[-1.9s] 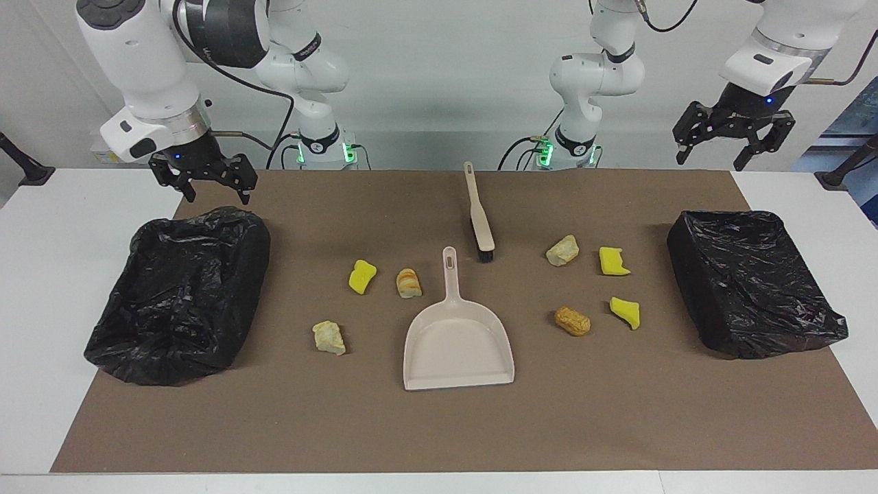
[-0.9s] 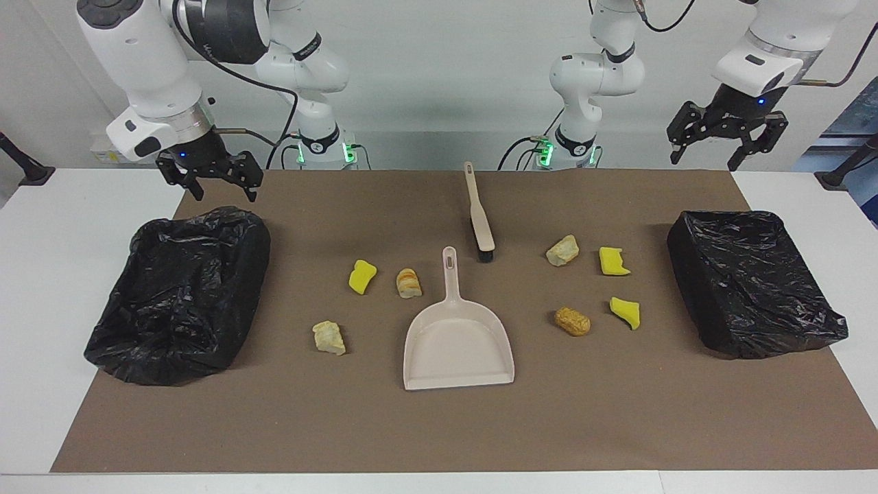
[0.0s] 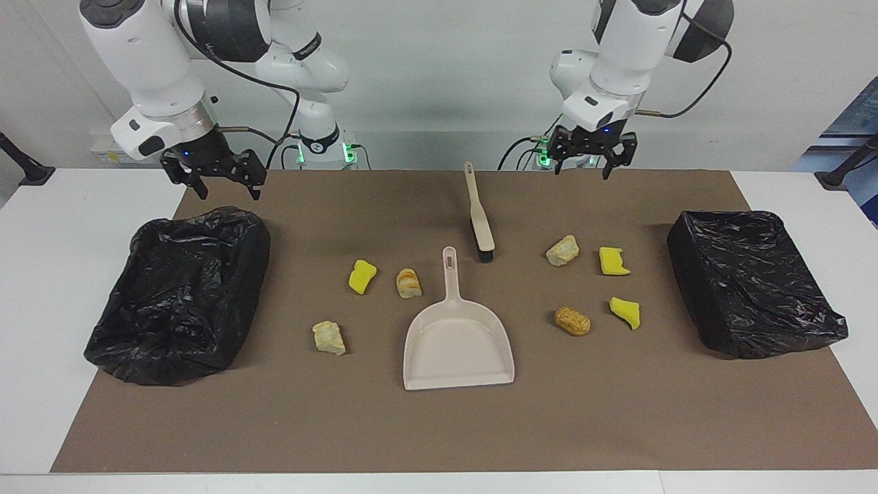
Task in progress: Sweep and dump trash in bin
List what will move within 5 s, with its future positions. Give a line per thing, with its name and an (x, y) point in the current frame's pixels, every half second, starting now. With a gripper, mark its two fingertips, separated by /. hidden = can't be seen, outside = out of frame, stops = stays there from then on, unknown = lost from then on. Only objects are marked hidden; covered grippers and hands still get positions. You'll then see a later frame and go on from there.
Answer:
beige dustpan: (458, 335) (458, 335) (458, 335) (458, 335) (458, 335) (458, 335) (458, 335) (454, 341) (445, 352) (438, 361) (438, 334)
beige hand brush: (479, 215) (479, 215) (480, 216) (483, 218) (503, 225) (575, 236) (630, 238) (618, 237) (591, 238) (577, 241) (635, 253)
pale bread piece: (562, 250) (562, 250) (562, 250) (562, 250) (562, 250) (562, 250) (562, 250) (558, 249) (549, 248) stops
notched yellow sponge piece: (613, 261) (613, 261) (613, 261) (613, 261) (613, 261) (613, 261) (613, 261) (602, 261) (580, 262) (561, 264) (561, 269)
robot's left gripper: (560, 172)/(604, 176) (491, 180)/(529, 182) (455, 189)/(487, 190) (463, 192)/(478, 192) (485, 197)/(494, 195) (550, 210)/(559, 207) (604, 216)/(613, 212) (599, 212)/(607, 207) (573, 213)/(582, 209) (555, 211)/(564, 208) (611, 225)/(620, 222)
robot's right gripper: (207, 196)/(255, 197) (210, 198)/(258, 199) (239, 226)/(287, 224) (308, 255)/(353, 252) (371, 273)/(414, 270) (432, 274)/(471, 272) (434, 276)/(462, 275) (439, 281)/(460, 280) (436, 287)/(449, 286) (397, 305)/(409, 300) (383, 298)/(391, 288)

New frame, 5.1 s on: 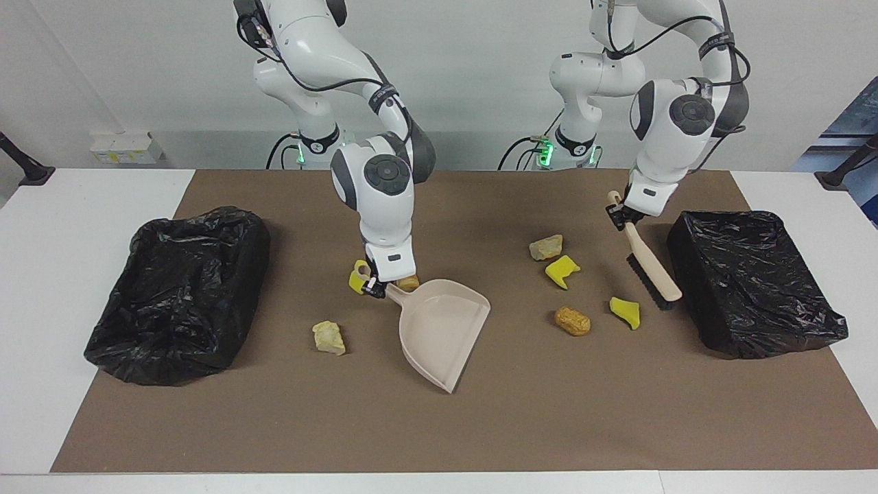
beige dustpan: (438, 328) (430, 299) (440, 294) (444, 294) (444, 294) (444, 294) (447, 291) (454, 288) (465, 288) stops
beige hand brush: (646, 255) (649, 280) (590, 288) (531, 271) (497, 256) (508, 233) (554, 225) (571, 222) (536, 242) (501, 247) (484, 238)
pale bread piece: (546, 247) (546, 247) (546, 247) (545, 246) (546, 247) (546, 247) (546, 247) (545, 248) (523, 261) (484, 273) (467, 274)
notched yellow sponge piece: (561, 270) (561, 270) (561, 270) (536, 267) (529, 267) (528, 268) (528, 268) (527, 268) (511, 281) (494, 296) (476, 303)
yellow sponge wedge: (626, 312) (626, 312) (570, 309) (510, 291) (467, 284) (457, 283) (459, 279) (465, 276) (475, 275) (459, 281) (450, 289)
golden brown bread roll: (572, 321) (572, 321) (563, 324) (513, 318) (494, 319) (491, 321) (493, 318) (502, 312) (515, 312) (517, 316) (518, 318)
robot's left gripper: (621, 228)/(631, 225) (625, 253)/(635, 251) (579, 256)/(589, 256) (527, 241)/(537, 243) (490, 225)/(500, 226) (494, 201)/(503, 200) (529, 193)/(537, 188) (541, 201)/(548, 196) (509, 222)/(516, 218) (486, 220)/(495, 219) (465, 211)/(474, 212)
robot's right gripper: (381, 296)/(387, 286) (373, 294)/(373, 283) (383, 295)/(383, 284) (387, 297)/(387, 287) (388, 298)/(387, 288) (386, 299)/(386, 289) (390, 299)/(389, 289) (399, 299)/(397, 288) (410, 295)/(409, 285) stops

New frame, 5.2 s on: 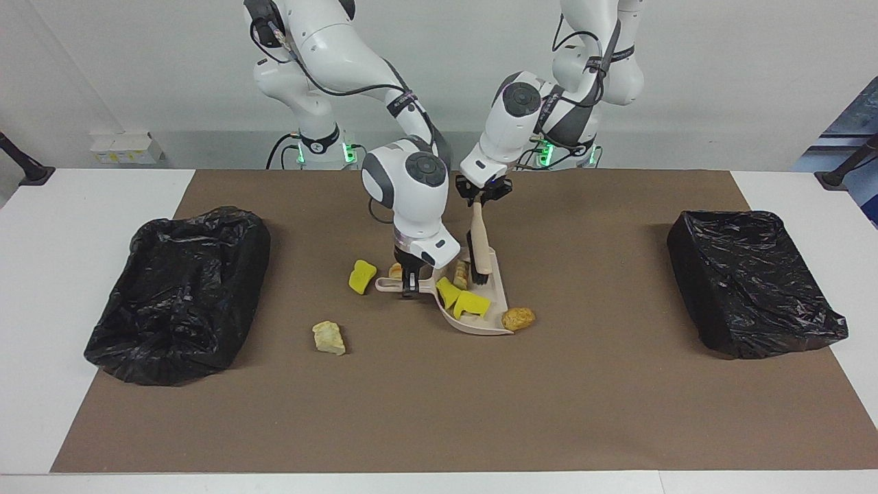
beige dustpan: (462, 291) (458, 291) (456, 291) (455, 291) (448, 296) (406, 306) (335, 302) (249, 293) (159, 271) (117, 256) (111, 244)
beige hand brush: (479, 235) (535, 259) (525, 266) (507, 267) (509, 257) (505, 240) (487, 206) (479, 201) stops
pale bread piece: (461, 274) (463, 276) (464, 276) (464, 276) (457, 279) (417, 288) (351, 284) (270, 274) (185, 254) (155, 247) (168, 250)
notched yellow sponge piece: (471, 305) (467, 306) (462, 305) (457, 305) (444, 312) (403, 324) (333, 321) (245, 313) (151, 288) (117, 274) (132, 274)
yellow sponge wedge: (447, 291) (444, 291) (441, 291) (439, 291) (433, 293) (392, 303) (322, 299) (237, 288) (147, 263) (118, 248) (140, 244)
golden brown bread roll: (519, 318) (514, 321) (497, 318) (480, 315) (466, 319) (426, 329) (357, 327) (269, 319) (175, 296) (143, 286) (155, 286)
robot's left gripper: (469, 206)/(478, 207) (523, 225)/(532, 225) (538, 251)/(547, 252) (499, 237)/(509, 239) (504, 227)/(514, 228) (490, 211)/(500, 210) (475, 178)/(484, 177) (468, 179)/(476, 179) (460, 179)/(481, 179) (478, 193)/(513, 195) (556, 180)/(600, 186)
robot's right gripper: (407, 296)/(407, 286) (402, 295)/(402, 285) (400, 294)/(399, 283) (399, 294)/(399, 283) (393, 299)/(393, 288) (346, 312)/(347, 301) (272, 305)/(274, 293) (175, 295)/(180, 283) (69, 259)/(77, 247) (19, 238)/(26, 225) (10, 203)/(18, 192)

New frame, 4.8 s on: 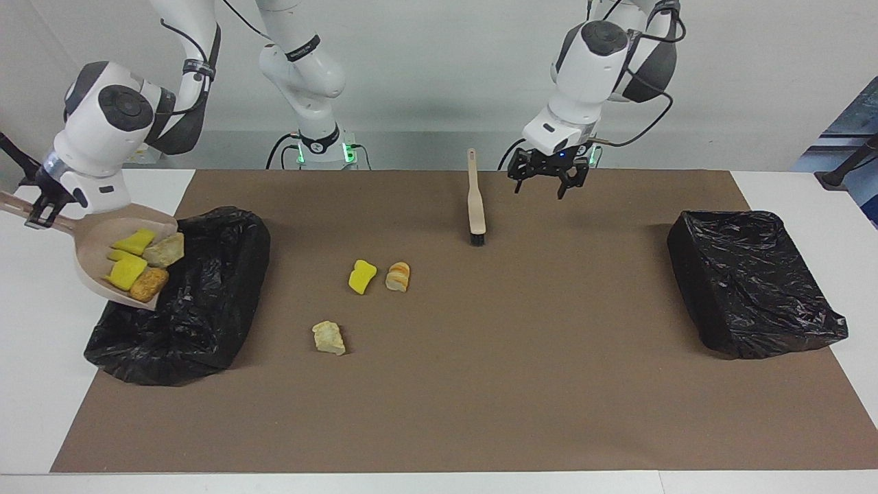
beige dustpan: (115, 251) (105, 235) (163, 248) (249, 269) (327, 294) (381, 310) (432, 319) (477, 322) stops
pale bread piece: (163, 250) (174, 250) (193, 253) (201, 254) stops
notched yellow sponge piece: (126, 270) (141, 279) stops
yellow sponge wedge: (133, 243) (151, 245) hidden (162, 244) stops
golden brown bread roll: (148, 284) (164, 289) stops
robot's left gripper: (520, 191)/(560, 196) (617, 158)/(667, 166) (661, 153)/(714, 161) (668, 155)/(721, 163) (672, 153)/(726, 161) (672, 153)/(726, 161) (672, 153)/(726, 161) (672, 153)/(726, 161) (672, 153)/(726, 161) (672, 152)/(725, 160) (662, 155)/(715, 164)
robot's right gripper: (31, 225)/(37, 213) outside/(4, 175) (90, 226)/(97, 215) (180, 244)/(188, 234) (271, 257)/(281, 248) (345, 259)/(356, 254) (410, 260)/(423, 258) (465, 266)/(477, 266) (452, 267)/(481, 268) (448, 219)/(485, 217) (461, 179)/(493, 177)

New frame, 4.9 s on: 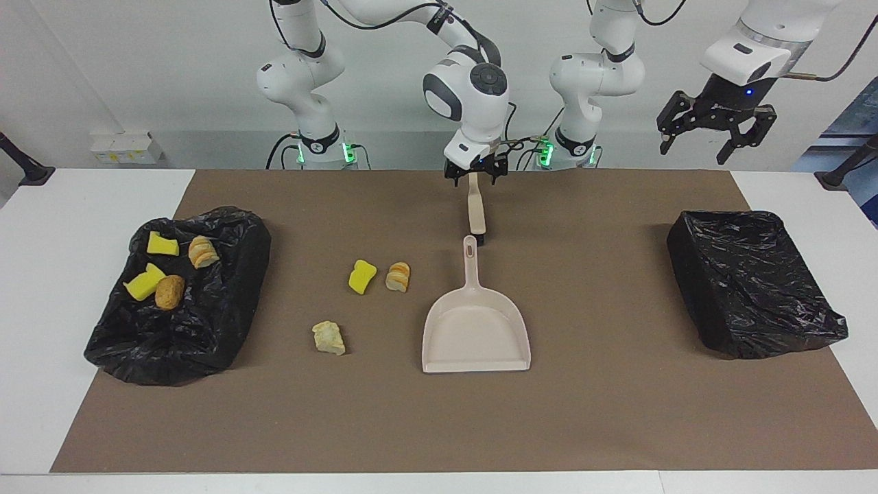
beige dustpan: (475, 322) (475, 322) (475, 322) (475, 322) (474, 323) (473, 321) (473, 303) (477, 285) (480, 270) stops
beige hand brush: (476, 200) (476, 200) (468, 202) (433, 209) (394, 220) (332, 259) (288, 303) (327, 305) (373, 303) (413, 287) (437, 274)
pale yellow crumpled lump: (328, 336) (328, 336) (328, 336) (328, 336) (328, 336) (328, 336) (328, 336) (359, 327) (398, 315) (436, 300) (464, 287)
robot's left gripper: (668, 151)/(720, 159) (601, 185)/(651, 196) (502, 232)/(543, 239) (455, 260)/(493, 264) (461, 266)/(487, 268) (475, 272)/(487, 274) (502, 246)/(514, 252) (522, 239)/(530, 247) stops
robot's right gripper: (458, 185)/(491, 183) (457, 176)/(485, 176) (465, 176)/(475, 176) (449, 179)/(458, 180) (394, 187)/(404, 188) (330, 224)/(340, 225) (282, 265)/(293, 264) (301, 280)/(312, 278) (352, 270)/(362, 266) (413, 247)/(422, 242) (413, 243)/(422, 238)

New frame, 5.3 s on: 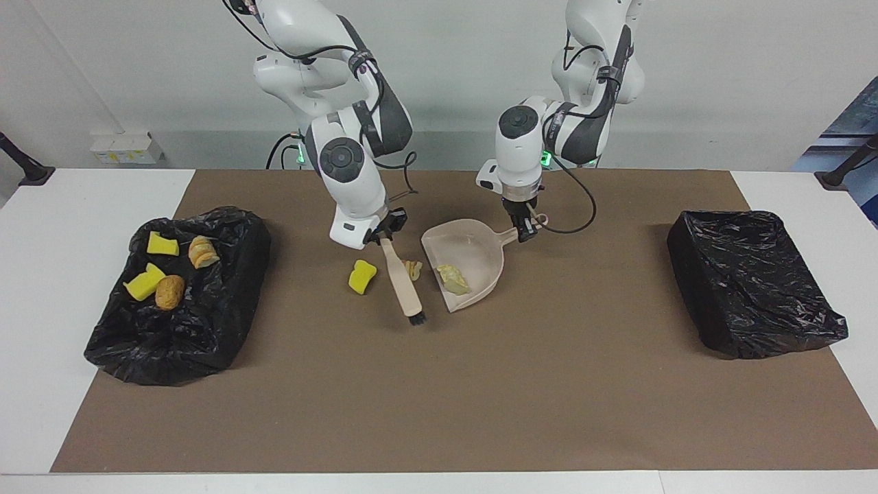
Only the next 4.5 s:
beige dustpan: (469, 259) (466, 249) (466, 248) (466, 248) (470, 250) (488, 255) (536, 253) (630, 237) (729, 227) (788, 226)
beige hand brush: (401, 276) (351, 269) (325, 259) (373, 254) (430, 244) (425, 244) (411, 245) (442, 230) (462, 224) (462, 225)
yellow sponge piece: (362, 276) (362, 276) (362, 276) (394, 270) (445, 256) (466, 254) (501, 249) (595, 231) (693, 224) (731, 237)
small striped croissant: (405, 270) (405, 270) (405, 270) (423, 269) (463, 260) (501, 260) (553, 259) (650, 245) (749, 231) (796, 227)
pale yellow crumpled lump: (453, 279) (447, 268) (447, 268) (453, 268) (476, 260) (483, 263) (514, 263) (611, 247) (714, 238) (754, 244)
robot's left gripper: (518, 233)/(523, 241) (513, 225)/(517, 233) (513, 225)/(517, 233) (514, 225)/(518, 233) (516, 226)/(520, 234) (533, 233)/(537, 242) (586, 235)/(590, 244) (689, 222)/(695, 232) (797, 195)/(808, 203) (861, 178)/(873, 187)
robot's right gripper: (380, 243)/(390, 239) (343, 229)/(354, 229) (323, 224)/(333, 225) (364, 224)/(374, 224) (434, 212)/(443, 210) (405, 213)/(414, 211) (391, 213)/(401, 211) (430, 195)/(439, 194) (455, 192)/(464, 192) (448, 197)/(469, 196)

